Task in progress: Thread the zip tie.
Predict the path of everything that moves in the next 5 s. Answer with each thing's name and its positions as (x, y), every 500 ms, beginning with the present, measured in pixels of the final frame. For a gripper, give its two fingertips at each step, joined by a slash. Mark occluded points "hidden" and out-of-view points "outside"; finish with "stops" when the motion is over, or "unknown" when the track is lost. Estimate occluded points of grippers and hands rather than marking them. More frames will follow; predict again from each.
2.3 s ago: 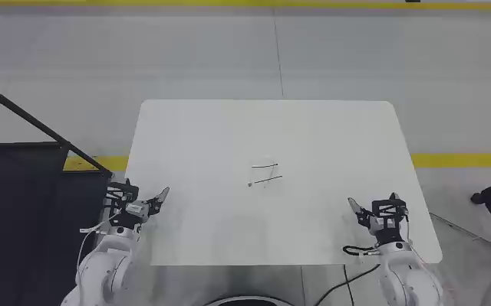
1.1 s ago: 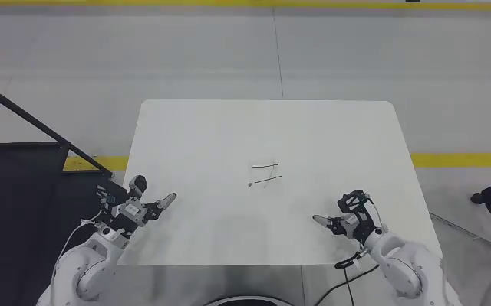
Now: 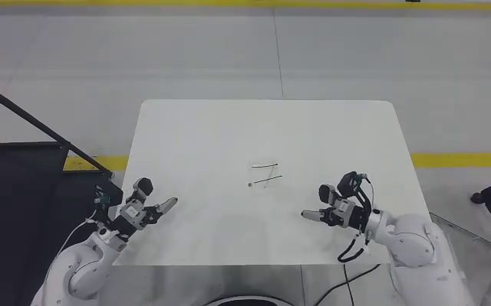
black zip tie: (268, 180) (268, 180) (268, 180) (268, 180) (268, 180) (268, 180) (268, 180) (268, 180) (267, 178) (269, 181) (267, 192)
robot's left gripper: (145, 179)/(177, 201) (153, 180)/(181, 203) (162, 179)/(186, 201) (162, 179)/(186, 201) (162, 179)/(186, 201) (162, 179)/(186, 201) (162, 179)/(186, 201) (162, 179)/(186, 201) (162, 179)/(186, 201) (163, 177)/(186, 199) (185, 174)/(198, 217)
robot's right gripper: (302, 215)/(321, 189) (300, 211)/(314, 187) (291, 187)/(303, 179) (291, 179)/(302, 175) (290, 175)/(302, 176) (286, 170)/(295, 174) (281, 172)/(289, 175) (279, 173)/(284, 175) (280, 174)/(280, 174) (280, 174)/(281, 174) (277, 187)/(277, 187)

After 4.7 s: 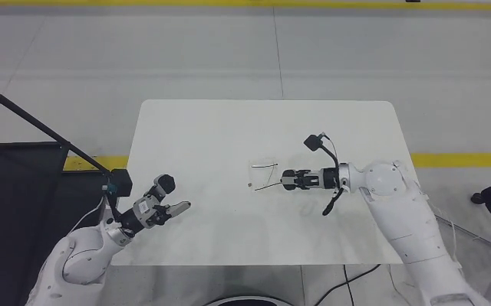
black zip tie: (270, 185) (265, 196) (261, 203) (255, 207) (250, 207) (248, 207) (248, 208) (247, 205) (236, 188) (230, 177) (231, 173)
robot's left gripper: (170, 176)/(189, 206) (188, 173)/(200, 217) (208, 180)/(217, 227) (221, 179)/(226, 224) (234, 182)/(239, 229) (250, 192)/(252, 213) (253, 202)/(254, 204) (254, 203)/(254, 203) (242, 183)/(242, 183) (234, 172)/(234, 172) (232, 160)/(232, 161)
robot's right gripper: (280, 180)/(281, 180) (273, 190)/(273, 190) (269, 197)/(269, 197) (265, 198)/(265, 198) (257, 199)/(257, 199) (255, 198)/(255, 198) (254, 199)/(255, 199) (253, 202)/(256, 195) (266, 203)/(270, 175) (263, 204)/(269, 171) (251, 207)/(259, 170)

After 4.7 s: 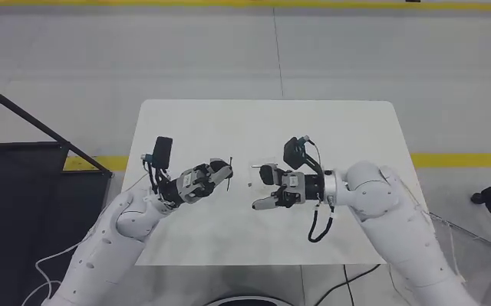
robot's left gripper: (231, 165)/(231, 165) (232, 161)/(232, 161) (240, 163)/(240, 164) (239, 163)/(239, 163) (239, 162)/(239, 163) (232, 150)/(239, 173) (230, 150)/(234, 175) (229, 149)/(227, 182) (241, 156)/(243, 175) (242, 159)/(244, 169) (243, 162)/(243, 165)
robot's right gripper: (255, 208)/(262, 172) (248, 209)/(256, 172) (236, 193)/(240, 180) (234, 190)/(236, 182) (234, 186)/(234, 185) (235, 186)/(235, 186) (237, 187)/(237, 187) (239, 189)/(239, 189) stops

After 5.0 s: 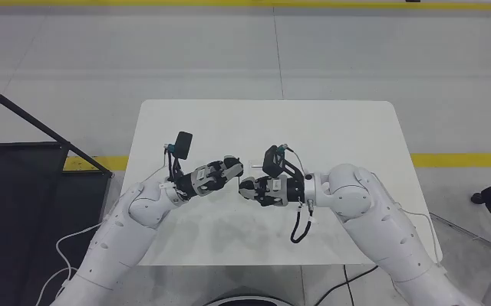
black zip tie: (239, 175) (236, 174) (225, 176) (220, 179) stops
robot's left gripper: (243, 162)/(243, 165) (243, 163)/(243, 163) (227, 162)/(227, 162) (221, 168)/(221, 169) (218, 163)/(218, 163) stops
robot's right gripper: (239, 191)/(239, 191) (238, 192)/(239, 190) (259, 194)/(275, 164) (265, 185)/(286, 160) (263, 170)/(293, 161) (272, 162)/(286, 160) (273, 162)/(282, 161) (273, 161)/(278, 160) (276, 158)/(276, 158) (277, 161)/(277, 161) (276, 162)/(279, 161)

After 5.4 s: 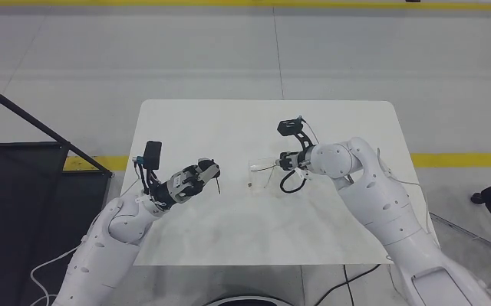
black zip tie: (217, 177) (217, 177) (217, 177) (217, 177) (219, 172) (223, 170) (227, 169) (231, 167) stops
black zip tie: (264, 169) (264, 169) (264, 168) (265, 166) (270, 162) (275, 165) (275, 168) (273, 170) (269, 171) (264, 168) (261, 166)
robot's left gripper: (218, 164)/(218, 164) (218, 164)/(218, 164) (218, 164)/(218, 164) (218, 164)/(218, 164) (217, 158)/(217, 158) (227, 160)/(227, 161) (226, 158)/(226, 159) (234, 156)/(235, 156) (237, 157)/(237, 157) (234, 156)/(235, 156) (238, 158)/(238, 158)
robot's right gripper: (275, 162)/(281, 161) (273, 164)/(281, 162) (273, 164)/(279, 162) (276, 161)/(276, 161) (281, 156)/(281, 156) (291, 166)/(291, 166) (291, 165)/(291, 165) (287, 168)/(287, 168) (289, 170)/(290, 170) (278, 167)/(278, 167) (276, 163)/(276, 163)

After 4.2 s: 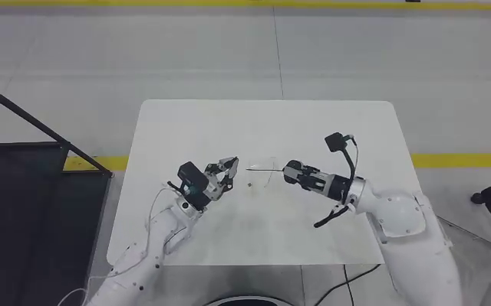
black zip tie: (266, 170) (263, 167) (260, 165) (258, 163) (257, 161) (257, 160) (258, 159) (260, 162) (259, 165) (257, 161) (256, 161)
robot's right gripper: (283, 169)/(283, 169) (277, 165)/(277, 165) (275, 163)/(275, 163) (274, 161)/(274, 161) (274, 159)/(275, 159) (274, 157)/(274, 157) (273, 159)/(273, 159) (279, 162)/(279, 163) (277, 165)/(277, 166) (274, 161)/(274, 161) (273, 160)/(273, 160)

